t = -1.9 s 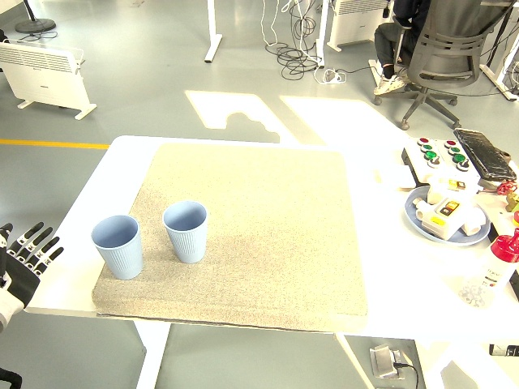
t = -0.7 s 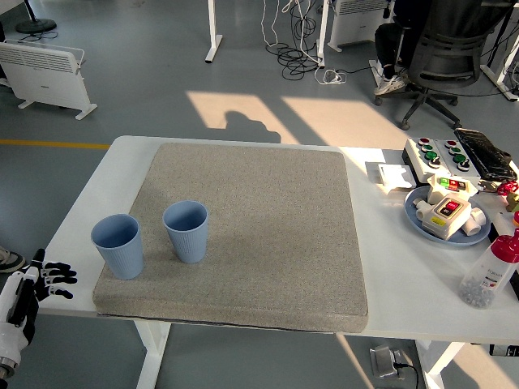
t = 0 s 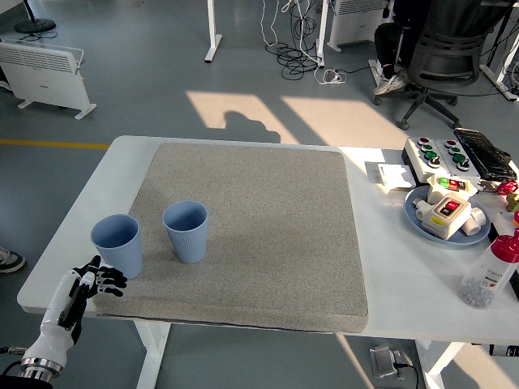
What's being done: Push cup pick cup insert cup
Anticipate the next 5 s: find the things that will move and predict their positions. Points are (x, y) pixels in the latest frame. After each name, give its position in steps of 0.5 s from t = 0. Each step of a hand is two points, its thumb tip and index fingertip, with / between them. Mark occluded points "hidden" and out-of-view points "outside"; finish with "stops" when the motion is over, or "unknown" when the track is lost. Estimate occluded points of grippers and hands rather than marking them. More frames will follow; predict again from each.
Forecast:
blue ribbed cup: (118, 246) (118, 246) (118, 246) (118, 246) (119, 245) (119, 242) (120, 240) (122, 236) (127, 231) (132, 226) (137, 221)
black and white robot hand: (97, 258)/(121, 274) (107, 259)/(127, 276) (103, 255)/(123, 272) (109, 255)/(129, 274) (110, 254)/(129, 273) (108, 250)/(126, 270) (107, 249)/(126, 269) (108, 245)/(127, 267) (110, 237)/(130, 259) (114, 229)/(134, 250) (122, 224)/(142, 246)

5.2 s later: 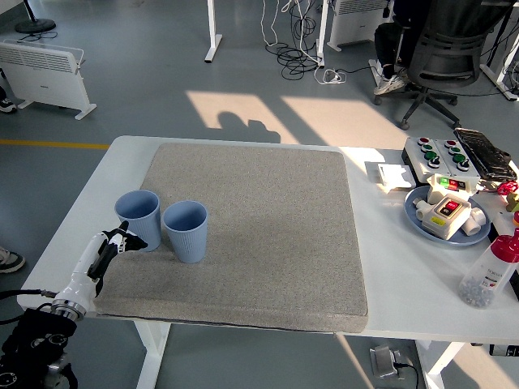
blue ribbed cup: (139, 220) (140, 218) (144, 214) (144, 210) (145, 207) stops
black and white robot hand: (126, 223)/(146, 245) (127, 220)/(148, 242) (134, 216)/(153, 239) (134, 212)/(153, 234) (133, 207)/(152, 229) (126, 204)/(146, 225) (109, 203)/(130, 224) (77, 188)/(97, 204) (120, 198)/(128, 169) (176, 231)/(184, 174) (194, 244)/(207, 189)

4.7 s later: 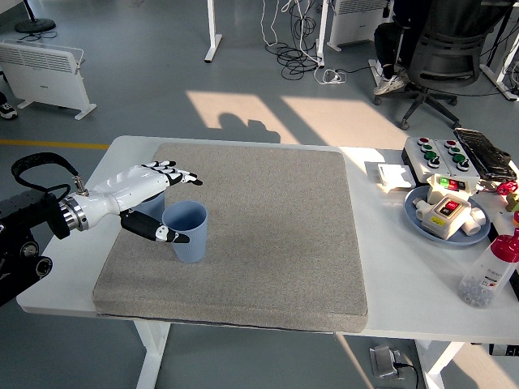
blue ribbed cup: (187, 231) (187, 231) (187, 231) (186, 231) (184, 232) (181, 234) (179, 236) (182, 240) (182, 240) (179, 231) (157, 190)
black and white robot hand: (188, 240)/(201, 183) (198, 246)/(212, 194) (200, 251)/(212, 201) (201, 254)/(212, 207) (202, 252)/(209, 209) (200, 249)/(205, 212) (197, 247)/(203, 214) (201, 247)/(206, 218) (200, 248)/(207, 218) (197, 241)/(206, 210) (177, 198)/(184, 167)

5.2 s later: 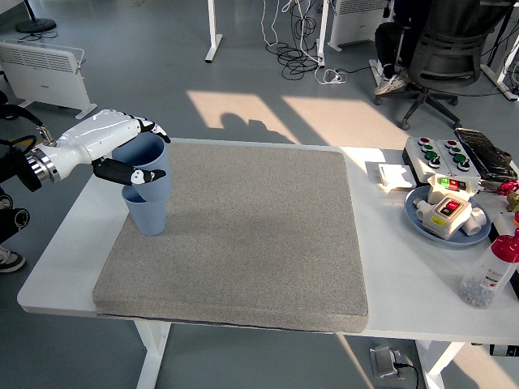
blue ribbed cup: (144, 166) (129, 160) (124, 157) (120, 159) (124, 156) (126, 163) (127, 168) (137, 187) (144, 199) stops
black and white robot hand: (165, 173)/(170, 142) (152, 165)/(154, 136) (148, 160)/(147, 132) (144, 160)/(140, 134) (148, 156)/(143, 130) (149, 163)/(144, 137) (153, 168)/(146, 144) (154, 172)/(146, 138) (149, 170)/(139, 129) (137, 176)/(127, 160) (85, 157)/(86, 154)
human hand on the left: outside outside outside outside outside outside outside outside (118, 116)/(113, 124) (167, 124)/(162, 131) (211, 133)/(217, 135)
human hand on the right: outside outside outside outside outside outside outside (63, 98)/(58, 97) (124, 92)/(118, 92) (223, 97)/(217, 97) (293, 119)/(291, 125)

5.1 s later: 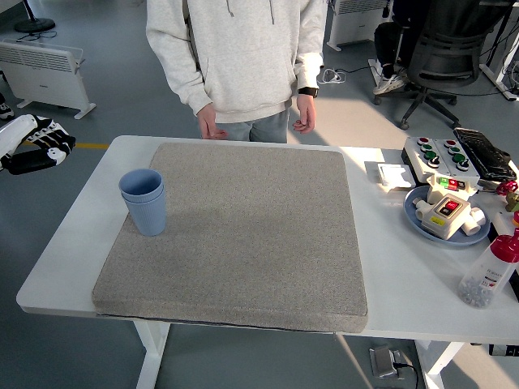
blue ribbed cup: (145, 205) (145, 205) (145, 207) (141, 220) (139, 226) stops
blue ribbed cup: (144, 199) (144, 199) (144, 199) (139, 212) (138, 219) stops
white table with gray mat: (285, 241) (285, 241) (285, 241) (286, 255) (286, 261) stops
black and white robot hand: (70, 149)/(74, 144) outside (11, 129)/(15, 127) (12, 132)/(16, 132) (11, 128)/(16, 126) outside outside outside (0, 245)/(23, 229) (0, 263)/(0, 253) (0, 255)/(4, 246)
human hand on the left: (214, 135)/(225, 135) (217, 143)/(234, 139) (221, 144)/(238, 140) (219, 152)/(238, 147) (212, 148)/(231, 146) outside outside outside outside outside outside
human hand on the right: (303, 124)/(302, 132) (337, 147)/(324, 146) (340, 151)/(320, 145) (340, 157)/(322, 151) (337, 157)/(326, 155) (304, 149)/(308, 151) (182, 140)/(190, 142) outside outside outside outside

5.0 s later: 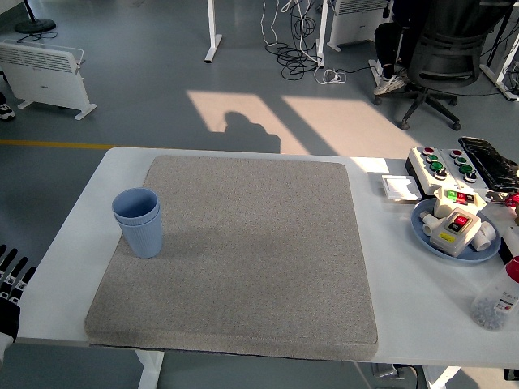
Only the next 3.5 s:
black and white robot hand: (0, 255)/(4, 246) (0, 247)/(12, 238) (0, 238)/(19, 227) (0, 236)/(12, 225) (0, 239)/(3, 228) (0, 256)/(1, 243) outside outside

